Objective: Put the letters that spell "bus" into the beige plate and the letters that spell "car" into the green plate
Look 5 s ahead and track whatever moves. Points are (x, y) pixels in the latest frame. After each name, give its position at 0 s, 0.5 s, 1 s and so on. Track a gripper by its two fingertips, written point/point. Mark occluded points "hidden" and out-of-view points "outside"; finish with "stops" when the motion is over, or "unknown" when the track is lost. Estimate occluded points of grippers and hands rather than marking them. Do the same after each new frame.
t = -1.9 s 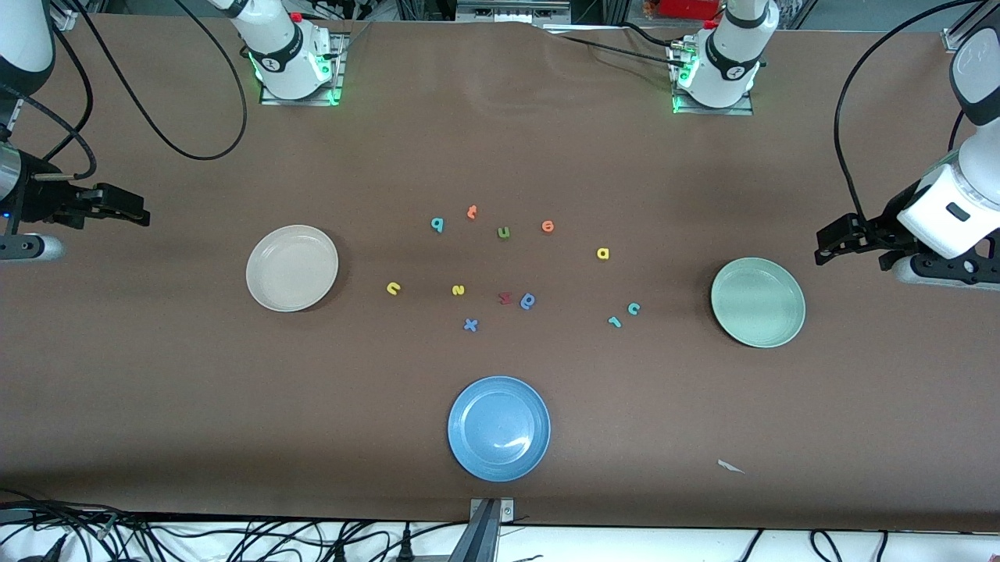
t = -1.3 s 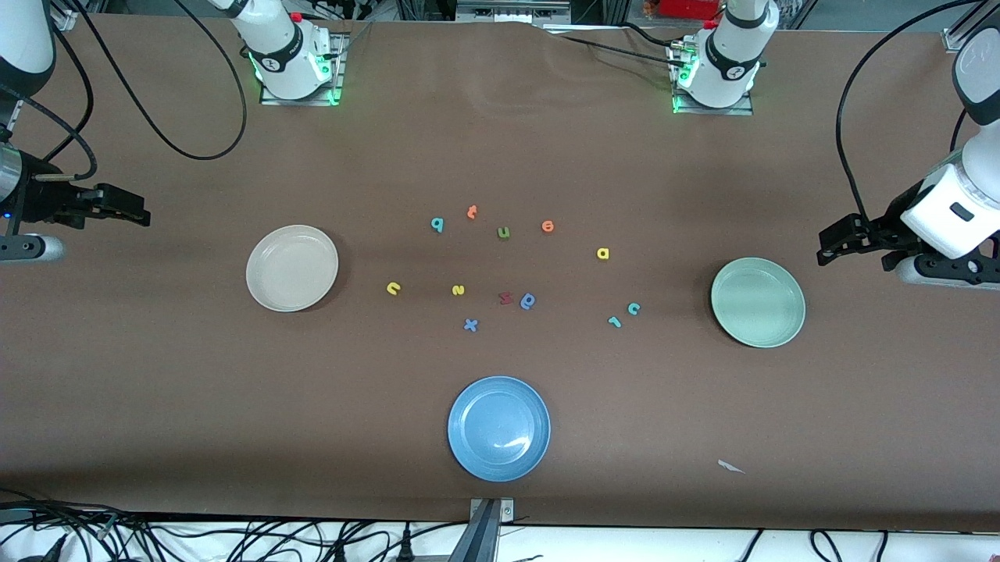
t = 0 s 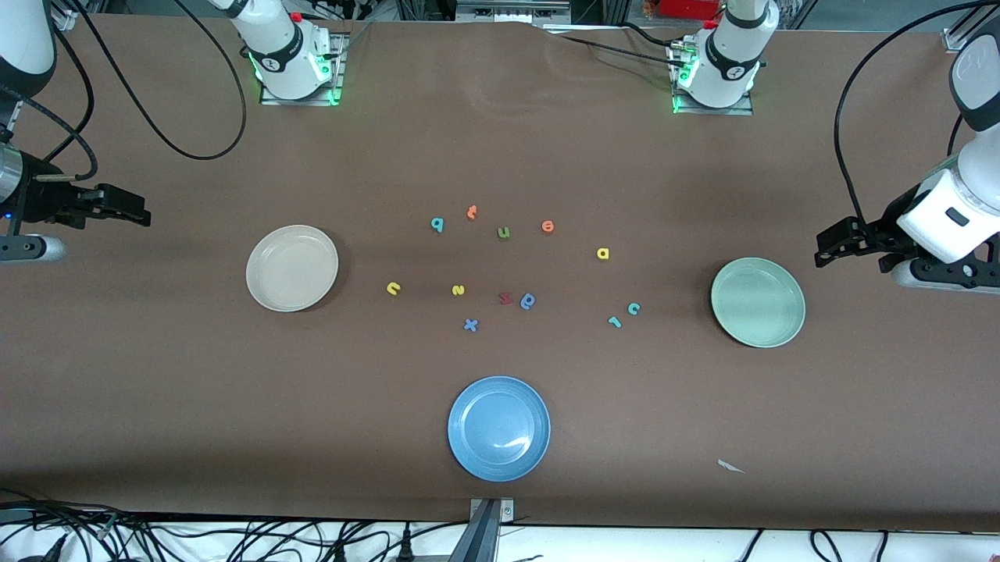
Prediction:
robot's left gripper: (819, 261)/(878, 266) (817, 262)/(876, 267) (817, 262)/(876, 267) (817, 262)/(876, 267) (817, 262)/(876, 267) (817, 262)/(876, 267) (818, 263)/(877, 268) (821, 264)/(880, 268) (797, 269)/(854, 271) (717, 298)/(766, 290) (661, 317)/(702, 304)

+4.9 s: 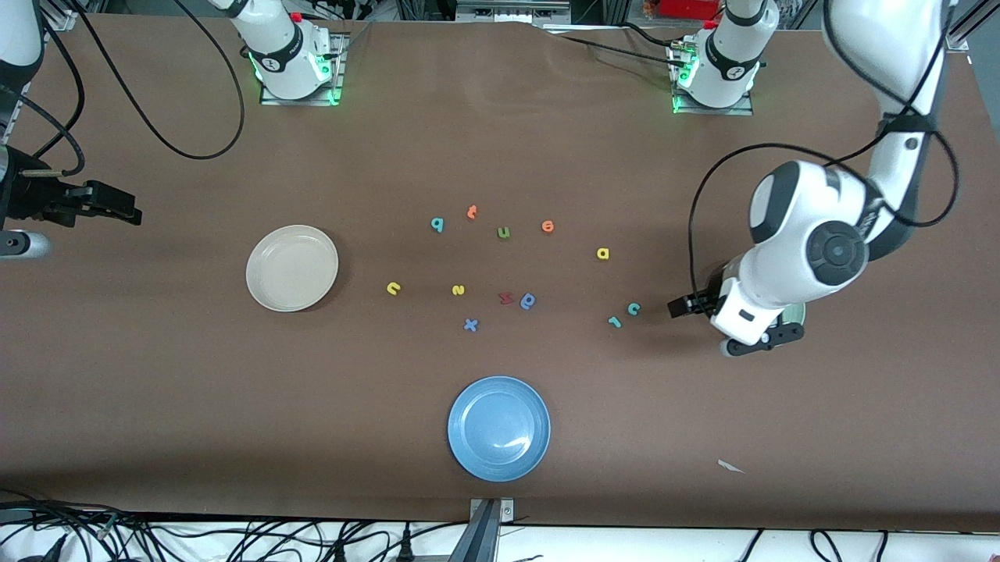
robot's left gripper: (674, 311)/(717, 300) (638, 312)/(675, 295) (628, 315)/(658, 294) (627, 320)/(648, 301) (625, 317)/(640, 302) (627, 313)/(635, 306) (673, 316)/(683, 310) (752, 302)/(764, 298) (766, 299)/(784, 294) (745, 323)/(784, 309) (674, 333)/(708, 310)
robot's right gripper: (78, 221)/(138, 219) (77, 221)/(137, 219) (81, 221)/(141, 218) (82, 223)/(142, 220) (95, 231)/(155, 228) (112, 242)/(172, 238) (173, 255)/(228, 253) (245, 271)/(295, 268) (305, 283)/(351, 280) (340, 284)/(383, 280) (359, 291)/(400, 288)

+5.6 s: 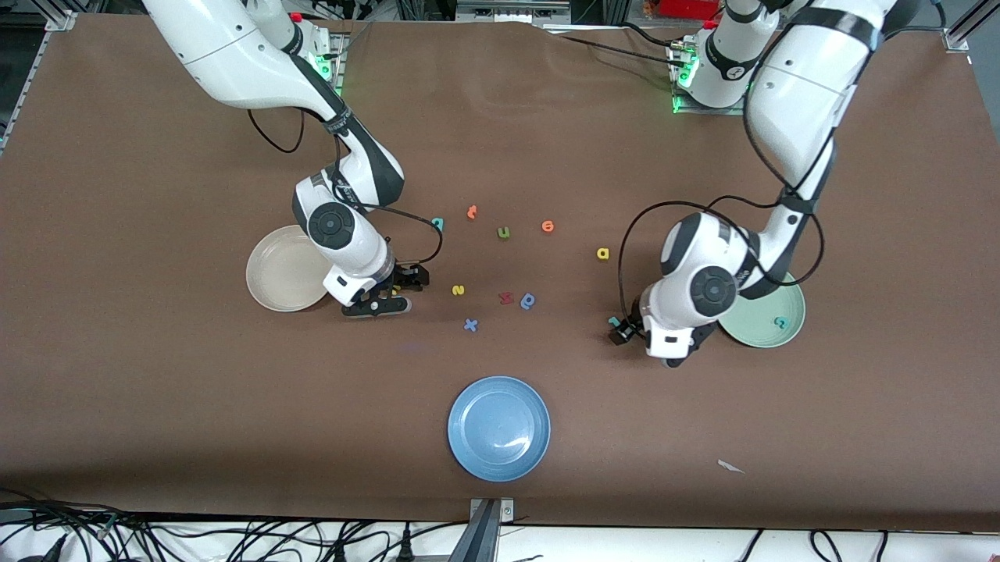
teal letter r: (614, 322) hidden hidden hidden hidden hidden hidden hidden (745, 303) stops
robot's left gripper: (613, 332)/(640, 307) (603, 329)/(623, 309) (609, 326)/(614, 320) (622, 331)/(627, 327) (709, 314)/(716, 310) (753, 302)/(760, 300) (740, 305)/(767, 297) (690, 308)/(730, 292) (618, 296)/(654, 278) (591, 263)/(624, 247) (593, 258)/(624, 246)
robot's right gripper: (380, 291)/(419, 287) (379, 290)/(411, 287) (386, 290)/(406, 288) (389, 289)/(402, 288) (350, 278)/(364, 275) (286, 278)/(301, 274) (292, 274)/(306, 270) (281, 277)/(316, 268) (308, 277)/(344, 272) (362, 276)/(397, 274) (413, 284)/(449, 283)

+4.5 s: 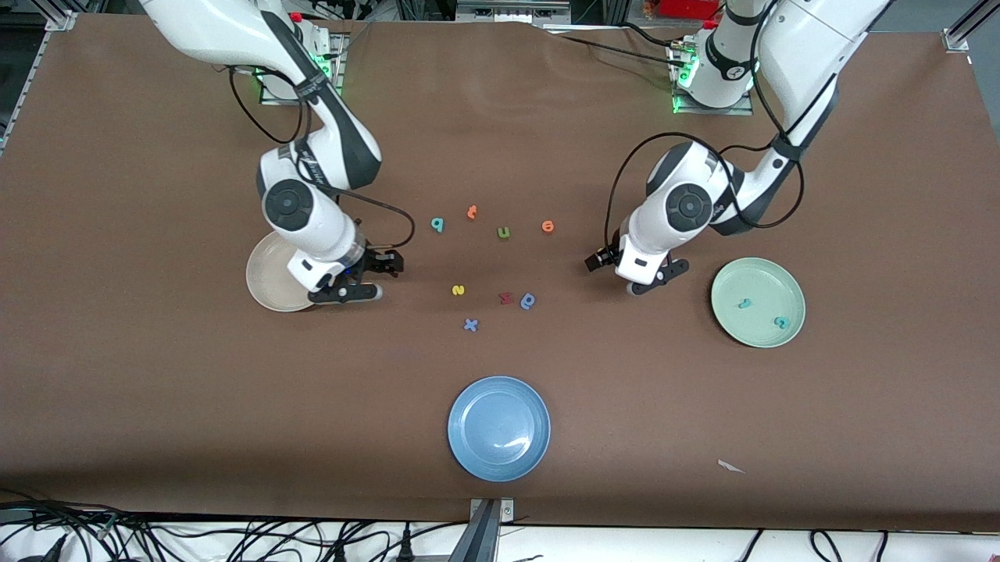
robot's left gripper: (592, 264)/(626, 248) (593, 258)/(624, 245) (596, 258)/(621, 247) (597, 256)/(615, 249) (596, 256)/(612, 249) (598, 259)/(609, 254) (637, 290)/(648, 284) (716, 309)/(729, 305) (753, 299)/(766, 296) (756, 304)/(785, 298) (782, 317)/(827, 307)
robot's right gripper: (358, 276)/(394, 274) (411, 283)/(446, 282) (435, 283)/(470, 284) (438, 284)/(472, 285) (441, 288)/(473, 289) (448, 291)/(468, 291) (452, 292)/(464, 292) (421, 300)/(433, 299) (332, 300)/(346, 297) (289, 277)/(301, 274) (283, 274)/(315, 265)

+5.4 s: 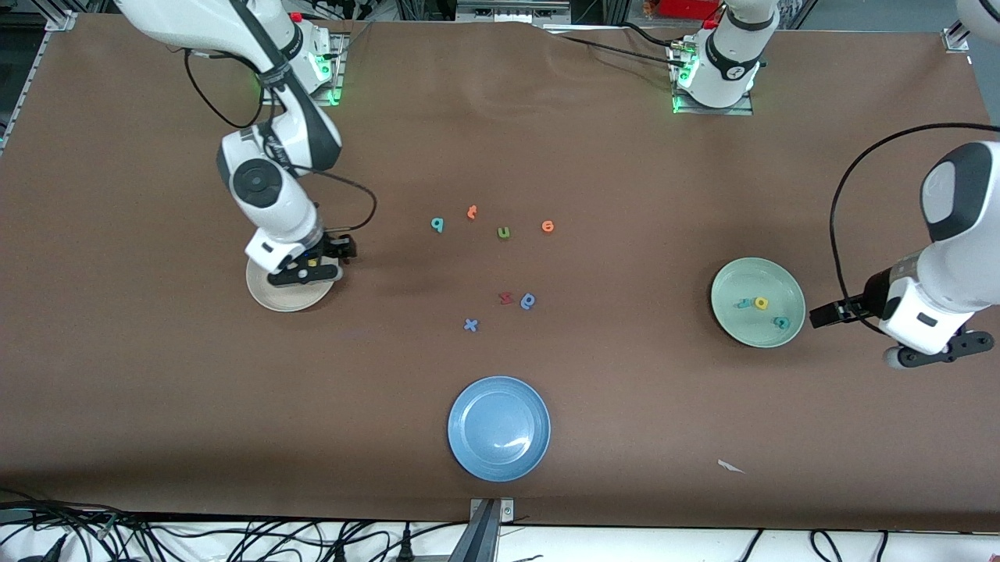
teal letter b: (437, 225) (437, 225) (437, 225) hidden hidden hidden hidden hidden hidden (275, 270) (275, 270)
robot's left gripper: (813, 321)/(863, 310) (825, 315)/(877, 303) (837, 304)/(889, 294) (831, 302)/(886, 293) (830, 290)/(886, 283) (836, 283)/(892, 278) (833, 283)/(890, 280) (832, 284)/(889, 282) (827, 284)/(888, 285) (823, 272)/(884, 272) (824, 271)/(884, 271)
robot's right gripper: (306, 266)/(343, 261) (370, 244)/(405, 245) (409, 227)/(442, 231) (419, 224)/(451, 228) (429, 226)/(447, 228) (433, 227)/(445, 228) (366, 240)/(378, 240) (288, 251)/(301, 249) (255, 257)/(274, 252) (239, 261)/(284, 252) (202, 264)/(254, 258)

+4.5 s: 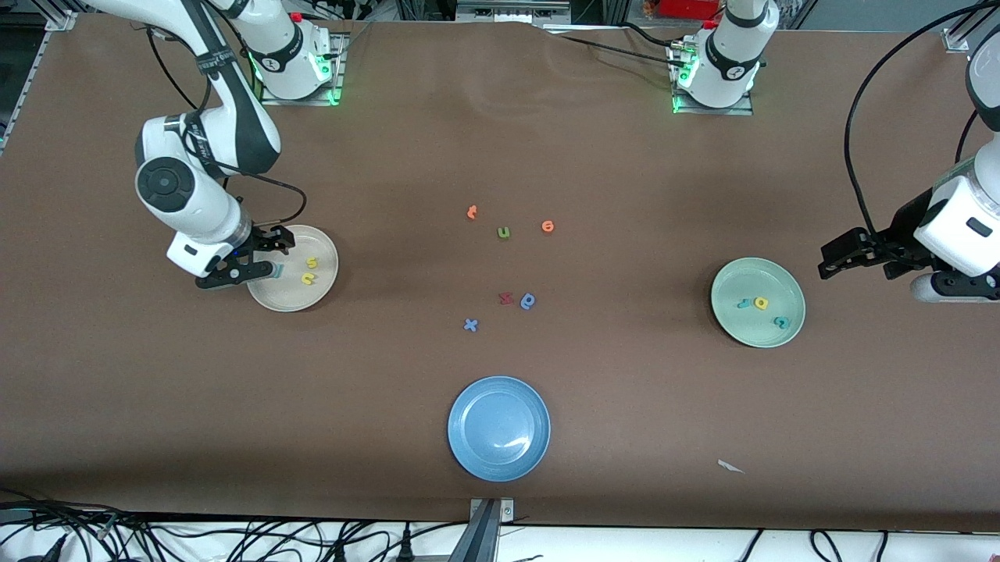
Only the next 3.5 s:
robot's right gripper: (239, 261)/(284, 251) (204, 265)/(255, 259) (154, 245)/(211, 242) (97, 229)/(159, 229) (107, 225)/(167, 225) stops

